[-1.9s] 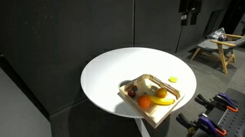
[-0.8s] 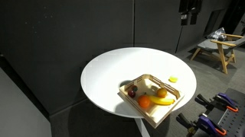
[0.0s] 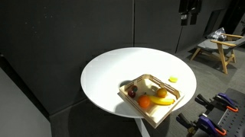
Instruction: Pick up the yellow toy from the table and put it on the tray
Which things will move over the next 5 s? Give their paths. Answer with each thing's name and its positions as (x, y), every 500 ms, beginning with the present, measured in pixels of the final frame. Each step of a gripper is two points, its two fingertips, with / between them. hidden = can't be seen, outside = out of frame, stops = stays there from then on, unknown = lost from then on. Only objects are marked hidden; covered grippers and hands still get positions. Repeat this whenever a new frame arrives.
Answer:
gripper: (194, 25)/(185, 26) (189, 25)/(180, 27) (177, 26)/(168, 28) (179, 28)/(169, 31) (185, 30)/(174, 32) (179, 36)/(169, 38) (176, 42)/(166, 44) (175, 44)/(165, 46) stops

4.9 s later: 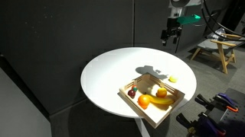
gripper: (175, 44)/(165, 46) (175, 45)/(166, 47) (177, 49)/(168, 52) (179, 56)/(171, 59) (182, 61)/(173, 64) (183, 65)/(175, 69) (183, 66)/(178, 71) (182, 66)/(179, 73) (180, 67)/(178, 74) (182, 67)/(180, 73) (180, 66)/(178, 72)

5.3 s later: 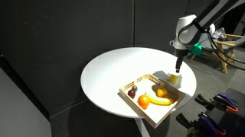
yellow toy lemon: (173, 79) (173, 79) (173, 79) (173, 79) (173, 79) (173, 79) (174, 79) (174, 78) (175, 77) (177, 73) (177, 70)
gripper: (180, 66)/(178, 72) (180, 66)/(178, 72) (180, 67)/(177, 73) (178, 69)/(176, 75) (178, 71)/(175, 77) (177, 72)/(175, 79) (175, 73)/(173, 79) (175, 75)/(173, 80) (175, 76)/(174, 80) (177, 71)/(176, 74) (178, 68)/(177, 72)

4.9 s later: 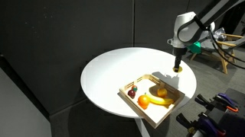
yellow toy lemon: (178, 69) (177, 73) (174, 77) (169, 80) (163, 78) (161, 77) (161, 77) (159, 76) (156, 75) (154, 79) (152, 84)
gripper: (178, 67)/(177, 71) (177, 70)/(176, 75) (174, 75)/(173, 80) (169, 77)/(166, 82) (164, 76)/(160, 80) (162, 75)/(158, 79) (162, 75)/(158, 79) (161, 73)/(157, 77) (158, 72)/(154, 76) (156, 74)/(152, 77) (158, 72)/(151, 78)

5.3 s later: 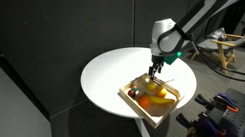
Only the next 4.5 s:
gripper: (159, 72)/(153, 78) (164, 70)/(157, 76) (171, 68)/(164, 74) (177, 67)/(171, 73) (181, 64)/(176, 71) (187, 59)/(180, 65) (191, 56)/(184, 62) (196, 56)/(188, 61) (196, 55)/(189, 60) (197, 54)/(190, 59)

